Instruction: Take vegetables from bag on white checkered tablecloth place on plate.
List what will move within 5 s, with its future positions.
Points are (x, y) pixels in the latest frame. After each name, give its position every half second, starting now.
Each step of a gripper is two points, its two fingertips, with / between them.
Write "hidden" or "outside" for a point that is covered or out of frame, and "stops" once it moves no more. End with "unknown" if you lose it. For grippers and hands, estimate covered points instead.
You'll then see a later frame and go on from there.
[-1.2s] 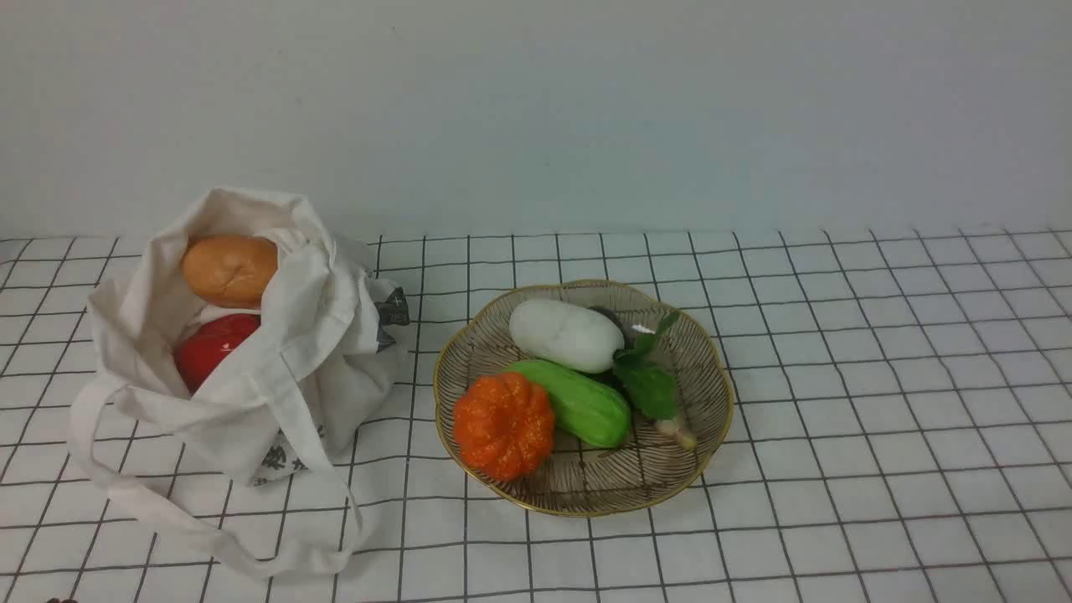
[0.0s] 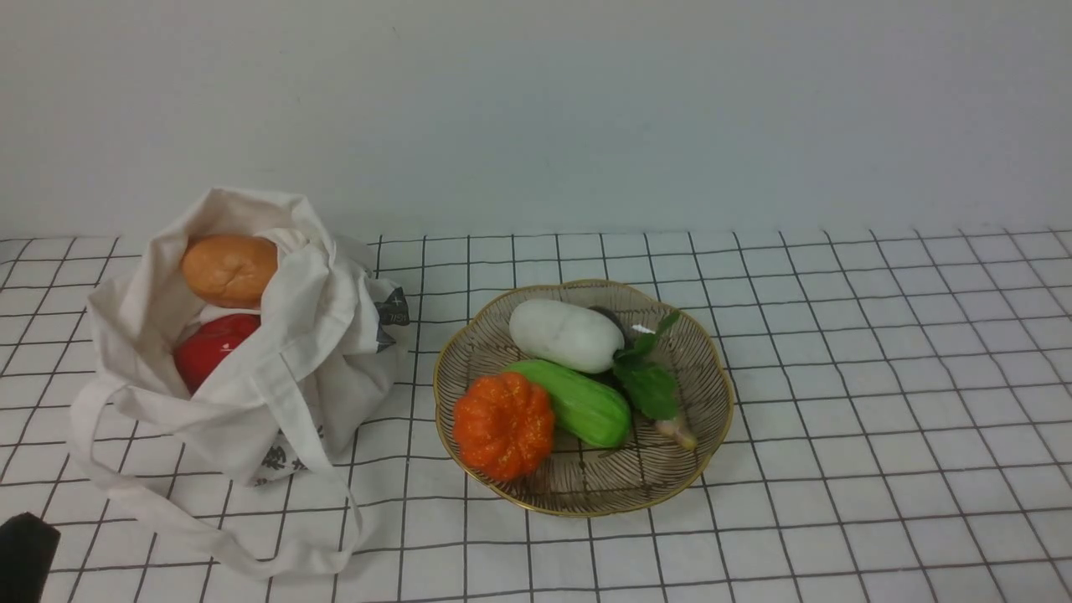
brown potato: (231, 270) (231, 270) (231, 270) (231, 270) (231, 271) (231, 271) (219, 279) (247, 286) (476, 302) (635, 427) (638, 450)
robot's left gripper: (46, 536)/(46, 536) outside (81, 353)/(81, 353) (188, 239)/(190, 241) (206, 238)/(240, 295) (211, 251)/(235, 306) (181, 278)/(228, 309) (166, 274)/(230, 286) (415, 291)/(472, 306) (619, 440)/(667, 473) (591, 434)/(642, 470)

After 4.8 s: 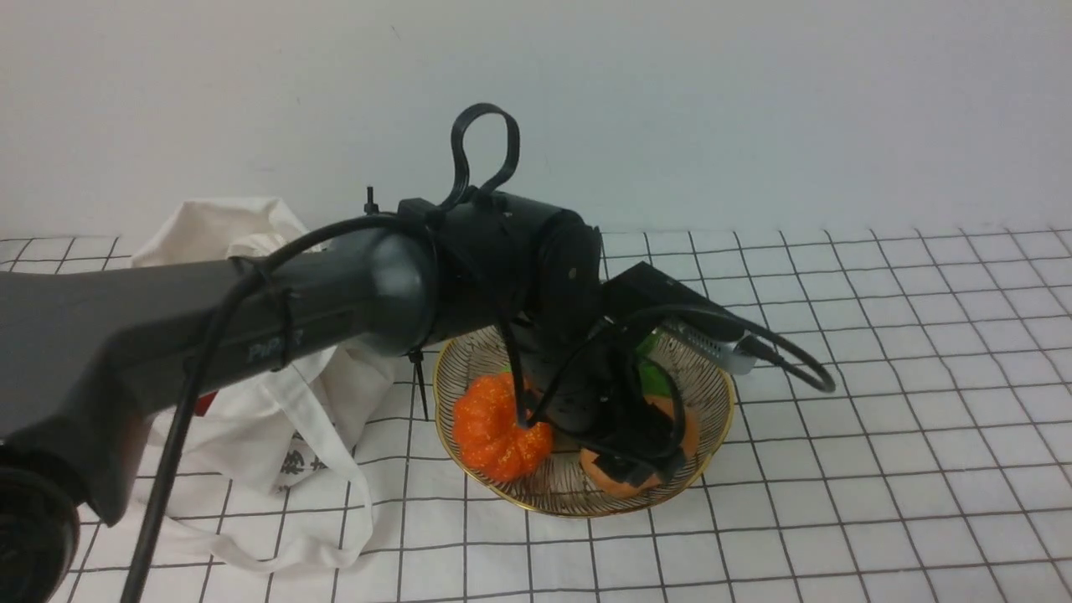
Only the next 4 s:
robot's left gripper: (601, 441)/(644, 476) (567, 408)/(635, 450) (567, 214)/(567, 214) (355, 263)/(355, 263) (193, 357)/(193, 357) (57, 522)/(57, 522) outside stops

